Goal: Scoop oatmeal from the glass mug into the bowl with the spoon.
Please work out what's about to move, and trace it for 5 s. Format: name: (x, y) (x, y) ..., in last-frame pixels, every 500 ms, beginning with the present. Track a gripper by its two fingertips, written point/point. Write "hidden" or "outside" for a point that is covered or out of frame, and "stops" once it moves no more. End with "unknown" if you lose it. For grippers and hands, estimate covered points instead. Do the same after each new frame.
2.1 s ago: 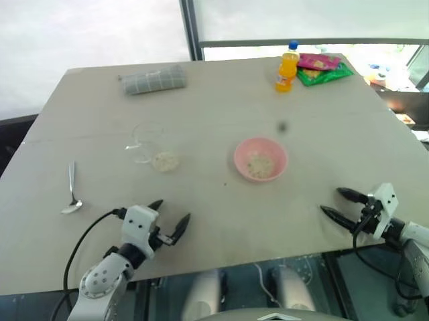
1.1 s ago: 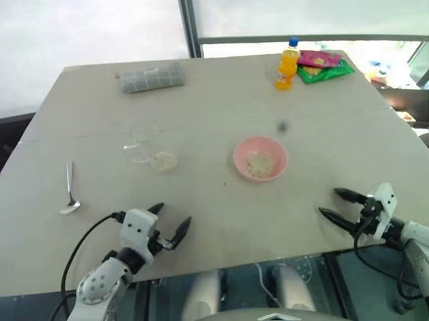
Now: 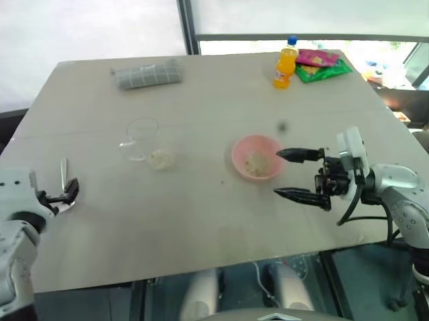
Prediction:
metal spoon: (71, 193) (67, 191) (61, 123) (92, 69) (229, 138) (251, 166) (252, 166) (249, 168) (251, 167) (267, 159) (286, 137)
left gripper: (34, 178)/(76, 178) (70, 189)/(76, 187) (62, 118)/(66, 119) (89, 63)/(95, 64) (226, 138)/(230, 142) (250, 165)/(253, 169) (249, 167)/(253, 171) (246, 169)/(249, 173) (238, 163)/(243, 169) (211, 141)/(225, 154) (142, 165)/(167, 168)
right gripper: (276, 153)/(273, 190) (278, 150)/(276, 186) (281, 144)/(276, 178) (281, 132)/(273, 160) (269, 108)/(257, 116) (254, 121)/(247, 130) (251, 127)/(249, 130) (252, 132)/(249, 135) (258, 134)/(256, 137) (277, 127)/(275, 130) (300, 108)/(298, 110)

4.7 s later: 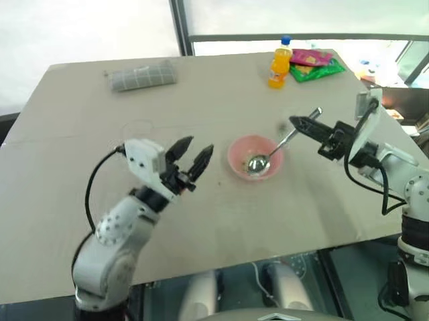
metal spoon: (278, 147) (291, 130) (293, 130) (296, 129) (291, 122) (264, 88) (246, 105) (230, 135) (228, 140) (238, 130) (247, 120)
glass mug: (151, 146) (151, 146) (149, 146) (147, 145) (153, 146) (189, 136) (207, 136) (220, 139) (225, 142) stops
pink bowl: (258, 158) (258, 158) (258, 158) (258, 158) (258, 158) (258, 158) (260, 159) (263, 161) stops
left gripper: (193, 136)/(213, 144) (108, 184)/(137, 183) (110, 169)/(133, 169) (113, 155)/(130, 155) (128, 139)/(133, 140) (171, 124)/(176, 125) (189, 122)/(194, 124) (201, 123)/(206, 125) (207, 124)/(212, 127) stops
right gripper: (291, 117)/(289, 119) (306, 102)/(304, 104) (309, 102)/(307, 104) (311, 102)/(309, 104) (307, 93)/(305, 95) (280, 52)/(278, 54) (252, 72)/(250, 76) (225, 108)/(222, 112) (225, 115)/(222, 118) (245, 103)/(242, 105) (260, 93)/(257, 95)

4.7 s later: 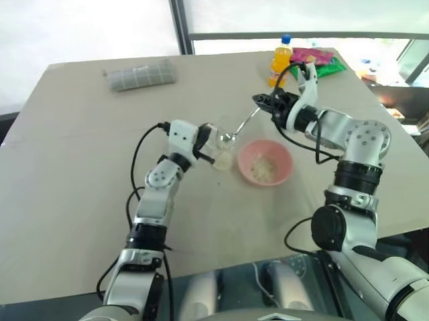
metal spoon: (244, 124) (250, 118) (255, 113) (259, 111) (257, 115) (255, 118) (258, 124) (275, 130) (291, 138) (283, 134) (276, 119)
glass mug: (223, 143) (225, 145) (226, 147) (227, 148) (228, 148) (228, 148) (227, 148) (221, 146) (213, 144) (206, 144) (201, 144)
left gripper: (206, 124)/(210, 126) (206, 127)/(211, 130) (207, 130)/(211, 133) (208, 132)/(212, 135) (209, 131)/(213, 134) (210, 130)/(214, 134) (210, 130)/(214, 133) (204, 129)/(208, 132) (194, 128)/(199, 130) (186, 130)/(191, 133) (180, 132)/(184, 135)
right gripper: (255, 96)/(252, 98) (264, 91)/(261, 93) (272, 86)/(270, 88) (278, 85)/(275, 87) (278, 90)/(275, 92) (277, 94)/(274, 97) (281, 101)/(279, 103) (297, 106)/(294, 108) (307, 113)/(304, 115) (288, 109)/(285, 111) (275, 90)/(271, 94)

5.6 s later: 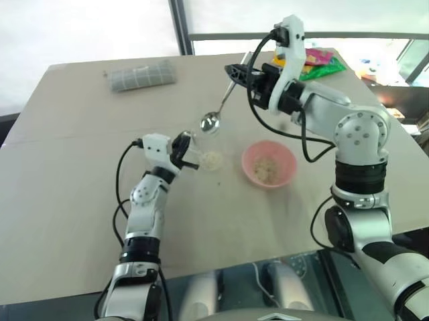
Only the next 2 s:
metal spoon: (223, 100) (212, 144) stops
left gripper: (186, 132)/(190, 134) (185, 132)/(190, 135) (183, 134)/(191, 140) (171, 152)/(184, 157) (149, 197)/(179, 208)
right gripper: (228, 65)/(225, 68) (223, 81)/(212, 83) (243, 77)/(226, 81) (279, 109)/(263, 117) (333, 187)/(314, 205)

